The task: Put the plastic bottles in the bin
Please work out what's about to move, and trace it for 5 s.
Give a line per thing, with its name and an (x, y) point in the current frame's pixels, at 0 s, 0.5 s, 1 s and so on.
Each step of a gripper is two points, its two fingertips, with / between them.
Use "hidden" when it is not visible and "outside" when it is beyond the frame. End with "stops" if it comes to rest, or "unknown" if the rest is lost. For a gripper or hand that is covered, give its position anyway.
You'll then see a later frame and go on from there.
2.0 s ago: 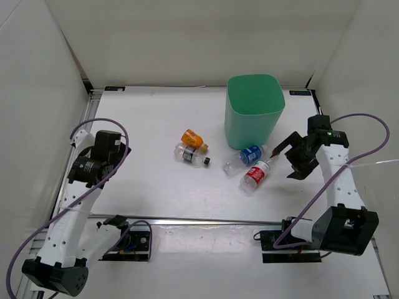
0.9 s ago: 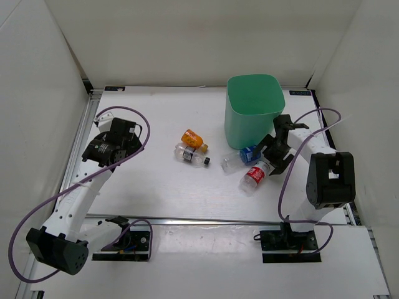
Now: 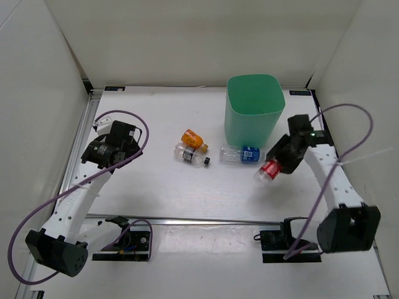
clear bottle with red label: (272, 168) (300, 71) (268, 79) (252, 113) hidden hidden hidden hidden hidden hidden hidden
clear bottle with blue label: (243, 154) (243, 154) (243, 154) (243, 154) (243, 154) (243, 154) (243, 154) (243, 154) (243, 156) (243, 159) (251, 131)
robot's left gripper: (112, 165)/(133, 153) (116, 166)/(137, 155) (118, 166)/(139, 154) (120, 167)/(141, 156) (124, 167)/(144, 156) (124, 171)/(144, 160) (123, 171)/(143, 161) (121, 173)/(142, 162) (119, 178)/(140, 168) stops
robot's right gripper: (267, 161)/(278, 171) (287, 63)/(299, 74) (257, 66)/(270, 76) (272, 67)/(290, 82) (286, 134)/(288, 157) (275, 148)/(269, 170) (262, 140)/(262, 161) (252, 144)/(254, 163) (247, 151)/(249, 165) (248, 151)/(252, 165) (252, 118)/(260, 131)

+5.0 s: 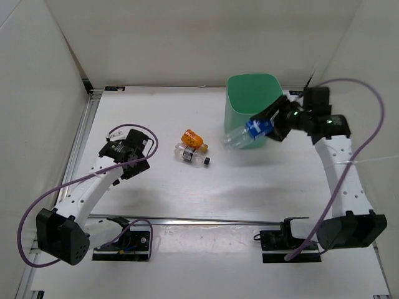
clear bottle with blue label: (251, 132) (271, 76) (252, 92) (241, 111) stops
clear bottle with black label: (191, 155) (191, 155) (191, 155) (191, 155) (191, 155) (191, 156) (189, 160) (188, 135) (188, 83) (226, 65) (241, 79)
small orange bottle: (194, 141) (194, 141) (194, 141) (194, 141) (194, 140) (199, 136) (206, 133) (206, 133) (203, 134) (196, 138) (191, 145)
robot's left gripper: (119, 180)/(139, 170) (122, 170)/(144, 162) (123, 166)/(145, 158) (143, 141)/(158, 125) (178, 145)/(188, 128) (175, 159)/(185, 144) (178, 161)/(189, 149) (182, 162)/(192, 152) (180, 77)/(188, 63) (220, 59)/(229, 50) (232, 70)/(244, 60)
robot's right gripper: (252, 118)/(260, 131) (277, 59)/(286, 72) (268, 61)/(284, 76) (274, 91)/(290, 107) (272, 109)/(287, 126) (270, 117)/(286, 134) (269, 119)/(286, 136) (269, 124)/(286, 140) (277, 128)/(295, 145) (281, 138)/(298, 156) (285, 148)/(303, 167)

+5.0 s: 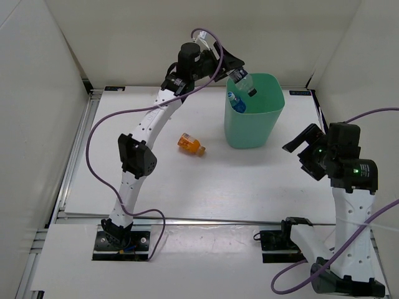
small orange bottle: (191, 145) (190, 147) (192, 143) (197, 138) (198, 138) (197, 141) (189, 71) (236, 44) (243, 94) (241, 112) (241, 113)
robot's left gripper: (233, 70)/(243, 62) (222, 79)/(236, 70) (176, 101)/(187, 83) (186, 135)/(199, 121) (191, 140)/(204, 126) (191, 147)/(201, 137) (183, 75)/(187, 60) (231, 43)/(229, 28) (239, 66)/(238, 46) (226, 75)/(230, 57) (139, 131)/(158, 123)

